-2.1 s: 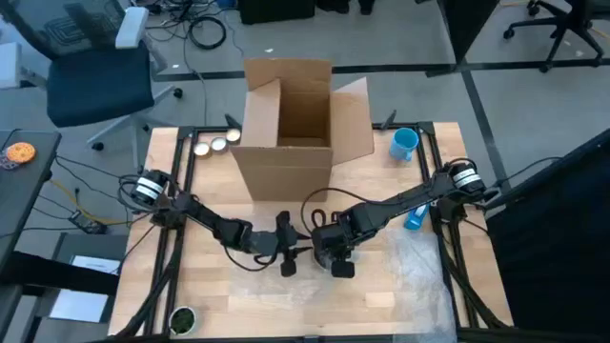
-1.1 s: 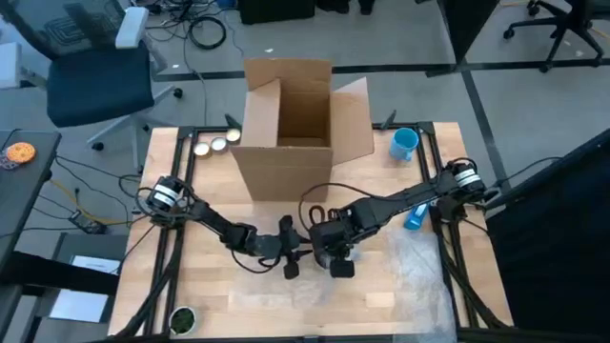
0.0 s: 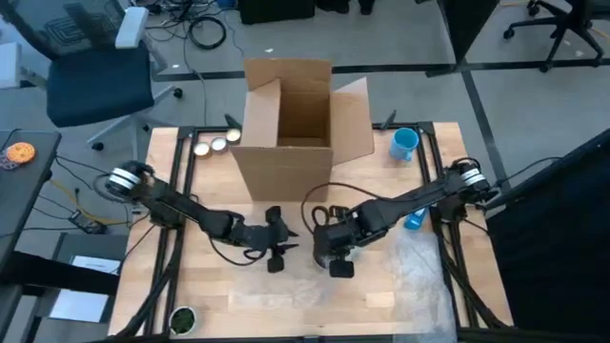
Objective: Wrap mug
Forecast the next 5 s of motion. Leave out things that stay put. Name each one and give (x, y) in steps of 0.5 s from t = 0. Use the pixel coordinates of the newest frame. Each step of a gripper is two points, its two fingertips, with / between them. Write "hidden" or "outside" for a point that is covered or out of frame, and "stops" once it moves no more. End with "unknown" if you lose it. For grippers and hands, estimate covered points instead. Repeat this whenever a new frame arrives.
bubble wrap sheet: (284, 263) (284, 263) (286, 263) (288, 263) (291, 265) (294, 267) (299, 270) stops
left gripper: (299, 245)/(298, 236) (257, 232)/(258, 222) (256, 229)/(256, 220) (270, 230)/(270, 227) (282, 234)/(282, 232) (294, 238)/(294, 236) (308, 246)/(308, 244) (314, 252)/(314, 251) (313, 261)/(313, 259) (315, 262)/(315, 258) (317, 262)/(317, 258)
right gripper: (330, 261)/(330, 243) (341, 269)/(341, 251) (344, 271)/(341, 255) (340, 270)/(336, 255) (333, 264)/(331, 252) (326, 259)/(326, 250) (319, 252)/(322, 244) (317, 263)/(326, 247) (321, 263)/(320, 245) (323, 264)/(320, 248) (324, 265)/(320, 250)

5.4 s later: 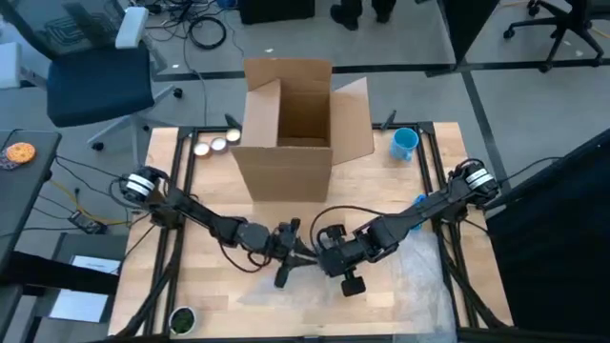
bubble wrap sheet: (299, 273) (300, 273) (301, 273) (306, 273) (310, 275) stops
left gripper: (319, 263)/(319, 257) (321, 274)/(323, 266) (324, 285)/(327, 275) (310, 291)/(312, 283) (274, 296)/(276, 289) (281, 309)/(283, 302) (284, 310)/(287, 304) (276, 308)/(278, 302) (267, 310)/(269, 304) (254, 315)/(254, 311) (259, 314)/(259, 311)

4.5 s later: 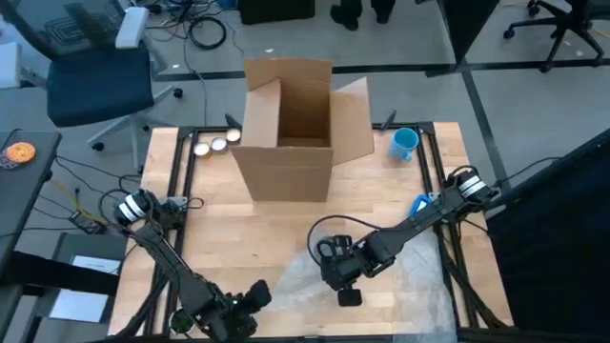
bubble wrap sheet: (311, 273) (313, 273) (314, 273) (318, 274) (322, 276) (326, 277) (329, 277) (332, 277) (335, 273) (337, 268) (338, 262)
left gripper: (254, 315)/(254, 311) (259, 314)/(259, 311) (269, 313)/(269, 311) (294, 316)/(294, 313) (305, 316)/(305, 314) (313, 313)/(313, 311) (317, 305)/(317, 303) (321, 297)/(321, 295) (324, 284)/(324, 281) (325, 265)/(324, 263) (327, 249)/(326, 246)
right gripper: (328, 266)/(325, 260) (328, 266)/(325, 260) (328, 265)/(325, 259) (330, 264)/(327, 257) (329, 266)/(325, 252) (327, 265)/(324, 248) (328, 265)/(325, 248) (329, 268)/(326, 252) (329, 269)/(327, 254) (333, 272)/(333, 258) (338, 275)/(339, 262)

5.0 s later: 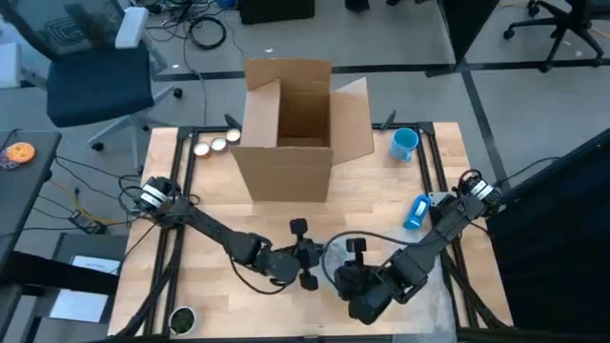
left gripper: (327, 249)/(326, 246) (330, 247)/(329, 243) (305, 254)/(306, 240) (304, 269)/(305, 255) (315, 281)/(315, 267) (326, 273)/(325, 259) (329, 267)/(328, 252) (327, 267)/(327, 252) (306, 274)/(307, 259) (315, 285)/(310, 270) (324, 282)/(317, 268)
right gripper: (338, 275)/(339, 262) (328, 264)/(329, 255) (329, 263)/(329, 256) (330, 263)/(330, 254) (330, 264)/(330, 251) (331, 266)/(331, 251) (331, 265)/(331, 248) (332, 265)/(331, 250) stops

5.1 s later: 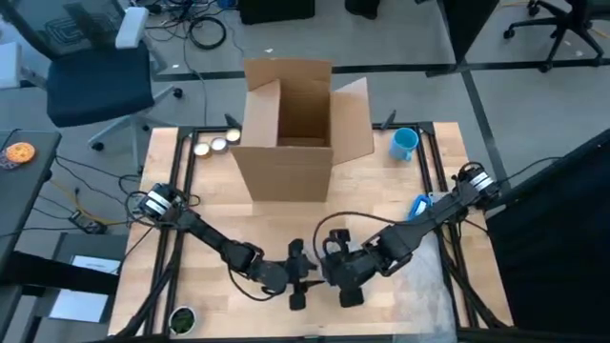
left gripper: (325, 281)/(318, 267) (325, 281)/(319, 267) (326, 281)/(320, 267) (326, 280)/(321, 267) (327, 280)/(322, 267) (328, 279)/(323, 266) (315, 271)/(315, 258) (311, 263)/(309, 251) stops
right gripper: (332, 270)/(328, 253) (332, 268)/(329, 252) (335, 267)/(332, 251) (337, 266)/(335, 249) (340, 265)/(338, 248) (340, 266)/(338, 250) (342, 266)/(339, 250) stops

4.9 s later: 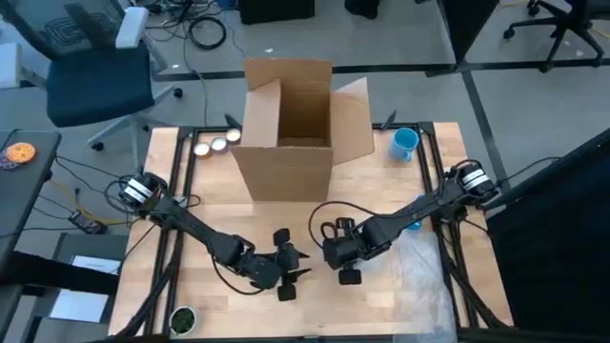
left gripper: (312, 269)/(310, 256) (319, 262)/(317, 250) (326, 255)/(324, 244) (331, 250)/(329, 238) (333, 245)/(330, 234) (335, 241)/(332, 230) stops
right gripper: (341, 261)/(338, 245) (347, 261)/(344, 246) (352, 260)/(349, 246) (355, 260)/(352, 246) (352, 259)/(350, 245) (350, 258)/(348, 243) (347, 257)/(345, 242) (335, 255)/(333, 240) (340, 256)/(338, 240) (348, 261)/(346, 244) (346, 259)/(344, 243)

